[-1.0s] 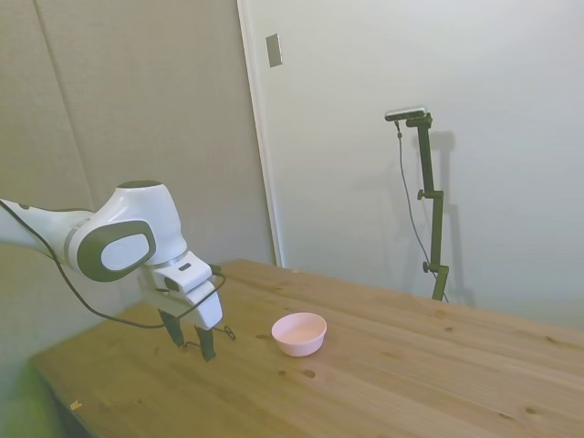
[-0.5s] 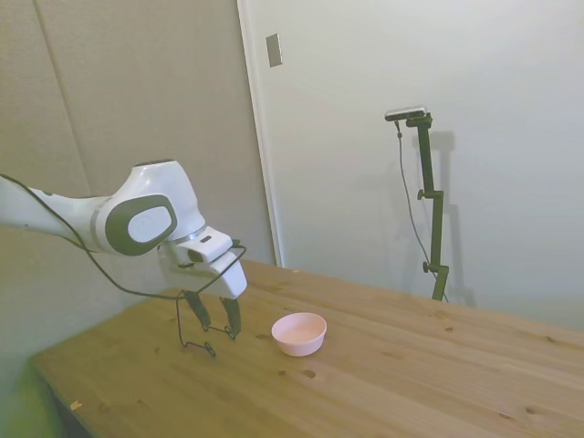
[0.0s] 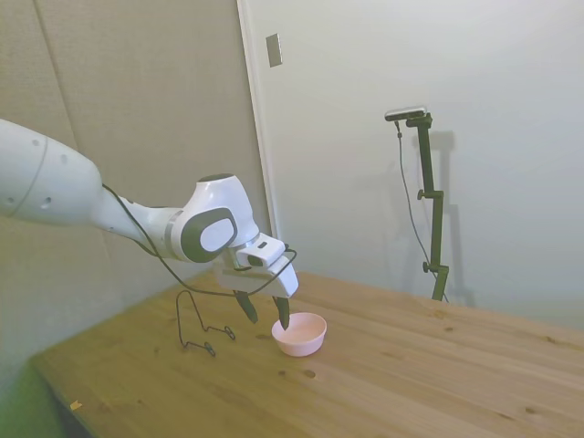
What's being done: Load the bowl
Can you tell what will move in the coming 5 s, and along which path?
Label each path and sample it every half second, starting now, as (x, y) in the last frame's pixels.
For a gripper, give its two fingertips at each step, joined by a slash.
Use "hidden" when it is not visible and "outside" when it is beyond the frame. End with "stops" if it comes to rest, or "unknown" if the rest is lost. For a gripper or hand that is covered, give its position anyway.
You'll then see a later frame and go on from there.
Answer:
pink bowl: (299, 334) (299, 334) (299, 334) (298, 335) (291, 331) (257, 314) (223, 297) (203, 303) (203, 311) stops
gripper: (285, 325)/(257, 319) (295, 334)/(268, 328) (295, 337)/(273, 331) (291, 337)/(279, 333) (279, 328)/(278, 327) (228, 303)/(228, 303) (202, 283)/(202, 283) (187, 289)/(187, 289) (187, 294)/(187, 294) stops

